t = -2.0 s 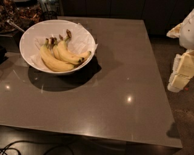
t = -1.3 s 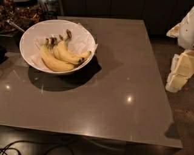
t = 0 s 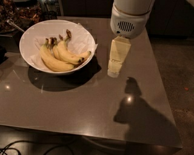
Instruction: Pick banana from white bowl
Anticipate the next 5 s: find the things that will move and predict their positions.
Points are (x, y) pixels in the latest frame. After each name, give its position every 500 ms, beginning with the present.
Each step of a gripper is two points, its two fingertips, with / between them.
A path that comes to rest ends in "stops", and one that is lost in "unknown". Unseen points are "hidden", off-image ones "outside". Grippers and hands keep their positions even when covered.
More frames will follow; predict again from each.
robot gripper: (112, 75)/(124, 30) (100, 69)/(114, 26) (80, 63)/(96, 23) (76, 61)/(93, 23) (68, 57)/(87, 24) (63, 57)/(81, 27) (62, 56)/(78, 34) (63, 55)/(77, 37) (62, 55)/(77, 39) (60, 56)/(77, 39) (59, 56)/(79, 40)

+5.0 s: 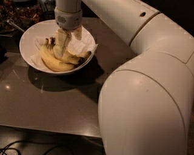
yellow banana with long stem: (66, 52) (66, 52) (66, 52) (66, 52) (66, 52) (66, 52) (66, 52) (67, 49) (67, 47) stops
robot gripper: (59, 56)/(79, 40) (63, 56)/(80, 43) (63, 58)/(79, 46) (61, 59)/(77, 48) (60, 59)/(76, 49) (60, 59)/(74, 51) (61, 59)/(70, 53) (63, 57)/(71, 50) (65, 54)/(72, 47) stops

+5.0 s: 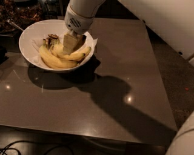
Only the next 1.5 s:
yellow banana with long stem: (68, 46) (66, 45) (69, 44) (75, 44)
robot gripper: (67, 54)/(73, 46) (66, 52)/(72, 45) (69, 52)/(74, 45) (74, 53)/(79, 45)

